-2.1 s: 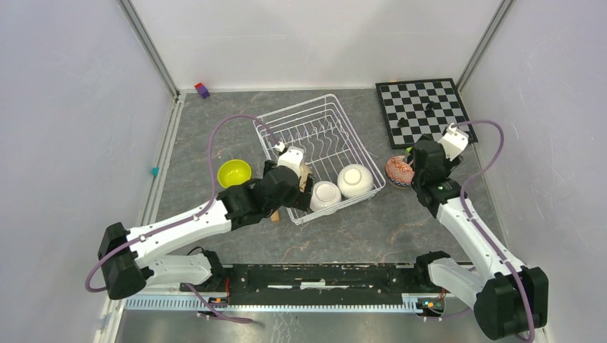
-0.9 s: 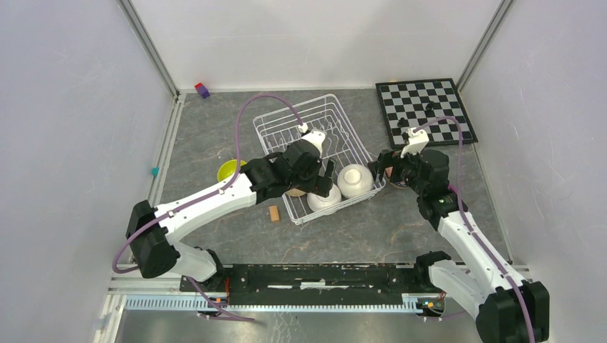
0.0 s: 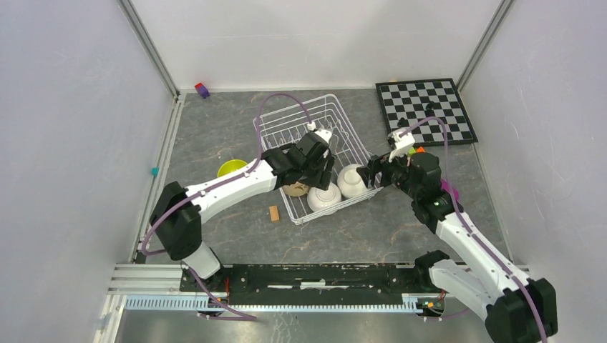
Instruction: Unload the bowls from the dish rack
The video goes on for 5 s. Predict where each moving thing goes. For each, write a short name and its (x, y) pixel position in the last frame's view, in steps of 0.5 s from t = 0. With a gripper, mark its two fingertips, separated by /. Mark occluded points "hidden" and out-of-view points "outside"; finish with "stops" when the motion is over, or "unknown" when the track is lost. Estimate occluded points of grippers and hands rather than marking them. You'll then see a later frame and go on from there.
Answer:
white bowl one: (355, 181) (355, 181) (355, 181) (350, 175) (345, 168) (343, 166) stops
robot's left gripper: (309, 176)/(329, 182) (331, 176)/(352, 186) (342, 173)/(363, 183) (340, 165)/(354, 171) (334, 158)/(346, 162) (333, 156)/(344, 158) (329, 155)/(340, 157) (323, 157)/(333, 159) (320, 160)/(327, 161) (319, 159)/(334, 159) (329, 157)/(335, 157)
robot's right gripper: (357, 168)/(378, 159) (362, 169)/(383, 160) (377, 165)/(401, 158) (371, 166)/(395, 159) (357, 170)/(378, 166) (347, 165)/(364, 171) (348, 156)/(361, 170) (343, 150)/(356, 165) (339, 147)/(357, 157) (344, 147)/(362, 154) (350, 148)/(369, 154)

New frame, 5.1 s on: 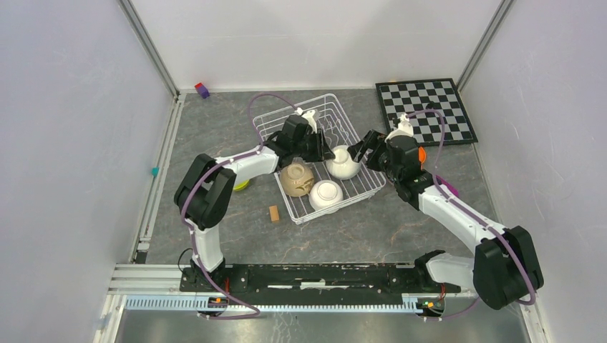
white bowl one: (342, 162) (340, 162) (340, 162) (339, 162) (336, 160) (338, 158) (334, 152) (328, 147) hidden hidden hidden
robot's left gripper: (329, 157)/(334, 156) (328, 156)/(331, 156) (324, 158)/(326, 158) (322, 160)/(325, 160) (319, 162)/(321, 162) (312, 163)/(315, 163) (289, 158)/(305, 158) (254, 170)/(278, 165) (259, 187)/(282, 179) (276, 179)/(286, 175) (275, 170)/(293, 164)
robot's right gripper: (350, 148)/(369, 154) (342, 153)/(364, 158) (335, 153)/(357, 155) (336, 154)/(359, 153) (328, 156)/(348, 153) (325, 158)/(325, 157) (321, 159)/(321, 159) (329, 146)/(329, 146) (364, 122)/(364, 122) (354, 132)/(354, 132) (343, 141)/(343, 140)

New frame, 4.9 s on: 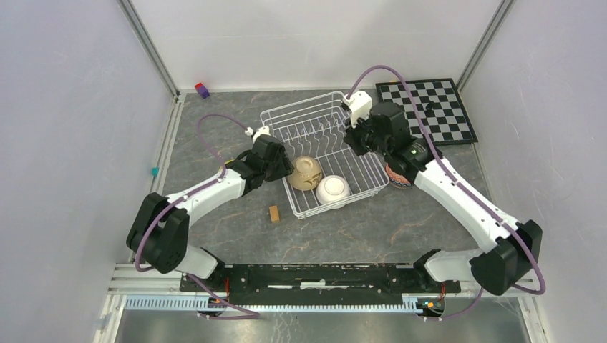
white bowl one: hidden (330, 150) (296, 188) (311, 203) (311, 205) (307, 200) (302, 195) (281, 180) (230, 168) (193, 153) (191, 168)
robot's left gripper: (280, 171)/(293, 167) (242, 178)/(263, 167) (232, 170)/(254, 161) (262, 175)/(284, 175) (283, 180)/(299, 181) (291, 187)/(306, 190) (289, 188)/(289, 188) (260, 173)/(260, 173) (210, 177)/(210, 177) (179, 170)/(179, 170) (184, 185)/(184, 185)
robot's right gripper: (346, 137)/(346, 137) (322, 164)/(322, 164) (290, 216)/(290, 216) (311, 228)/(311, 228) (317, 227)/(317, 227) (311, 221)/(311, 221) (310, 220)/(308, 212) (316, 208)/(319, 180) (321, 201)/(331, 174) (325, 212)/(336, 184) (325, 216)/(335, 187)

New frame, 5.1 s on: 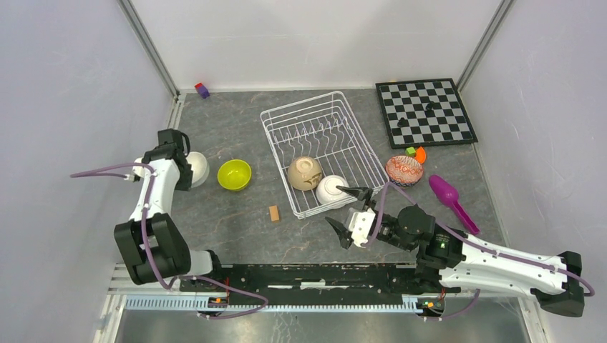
white bowl one: (192, 170) (197, 178) stops
robot's left gripper: (186, 187)/(186, 187) (192, 194)/(192, 194) (194, 197)/(194, 191) (190, 198)/(192, 175) (187, 177)/(199, 152) (238, 160)/(261, 148) (262, 176)/(283, 170) (271, 177)/(290, 172) (272, 176)/(292, 173) (278, 175)/(296, 173) (278, 180)/(296, 179)
robot's right gripper: (325, 217)/(334, 188) (324, 222)/(332, 192) (324, 223)/(332, 193) (323, 220)/(334, 190) (328, 190)/(350, 167) (333, 164)/(359, 151) (319, 169)/(343, 157) (314, 163)/(330, 157) (312, 164)/(327, 158) (329, 168)/(342, 164) (333, 169)/(343, 166)

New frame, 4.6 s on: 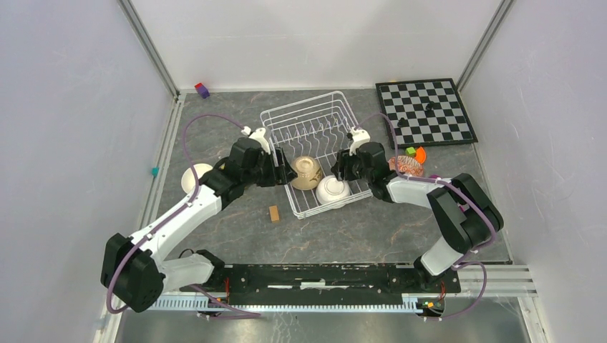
white bowl two: (333, 190) (333, 190) (333, 190) (335, 190) (341, 188) (346, 186) stops
tan bowl: (305, 172) (305, 172) (304, 173) (307, 172) (314, 169) (318, 168) (320, 168) (322, 168) (322, 168) (326, 165) (331, 162)
robot's left gripper: (279, 176)/(297, 175) (276, 180)/(294, 180) (277, 169)/(295, 167) (274, 172)/(292, 171) (278, 170)/(296, 169) (289, 164)/(312, 162) (294, 165)/(316, 160) (299, 166)/(322, 159) (304, 164)/(326, 154) (305, 166)/(326, 155) (316, 165)/(335, 156)
robot's right gripper: (332, 169)/(344, 165) (333, 170)/(343, 167) (316, 164)/(334, 155) (311, 162)/(325, 156) (323, 157)/(330, 154) (323, 158)/(335, 155) (329, 156)/(332, 156) (333, 154)/(335, 153) (334, 154)/(336, 153) (338, 152)/(340, 152) (343, 152)/(346, 151)

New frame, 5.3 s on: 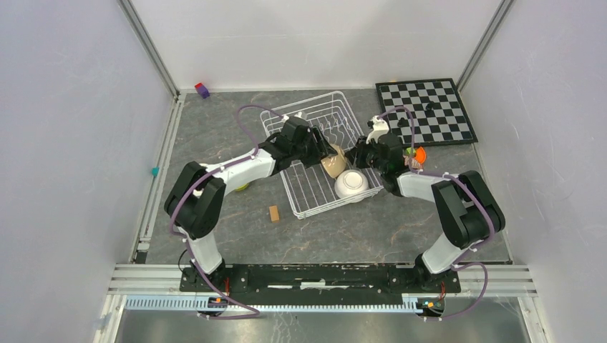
tan bowl: (334, 161) (340, 158) (335, 162) (333, 162) (332, 162) (330, 163) (299, 139) (238, 128) (218, 135) (205, 164) (202, 171)
robot's left gripper: (325, 160)/(337, 153) (340, 156)/(343, 154) (344, 153)/(344, 153) (325, 146)/(339, 143) (309, 162)/(327, 160) (315, 161)/(315, 161) (283, 133)/(283, 133) (222, 134)/(222, 134) (200, 146)/(200, 146) (191, 178)/(191, 178) (190, 186)/(190, 185)
robot's right gripper: (346, 154)/(349, 154) (350, 156)/(355, 155) (352, 165)/(360, 164) (351, 165)/(361, 163) (351, 165)/(361, 162) (352, 166)/(363, 164) stops

